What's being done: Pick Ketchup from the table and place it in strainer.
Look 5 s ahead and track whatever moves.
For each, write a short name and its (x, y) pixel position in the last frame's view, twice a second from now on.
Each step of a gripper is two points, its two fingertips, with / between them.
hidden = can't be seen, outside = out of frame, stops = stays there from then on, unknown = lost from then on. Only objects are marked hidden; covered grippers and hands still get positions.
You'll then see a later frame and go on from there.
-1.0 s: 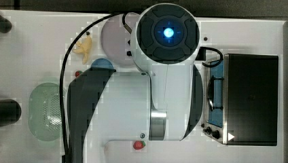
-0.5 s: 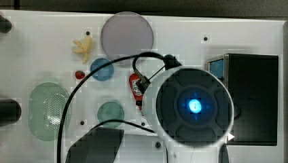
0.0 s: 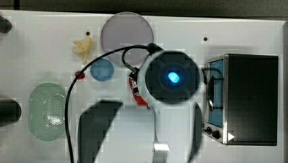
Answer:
red ketchup bottle: (139, 92) hidden hidden (139, 92) (138, 90) (137, 88) (138, 88) (117, 85) (78, 98) (54, 108) (51, 108)
gripper: (166, 96)/(141, 80) (153, 96)/(130, 95) (152, 91)/(131, 95) (152, 92)/(134, 95) (148, 98)/(132, 101) (148, 94)/(135, 97) (151, 95)/(137, 98) (128, 89)/(111, 93) (83, 107)/(66, 109) (55, 115)/(39, 116) (53, 117)/(38, 116)

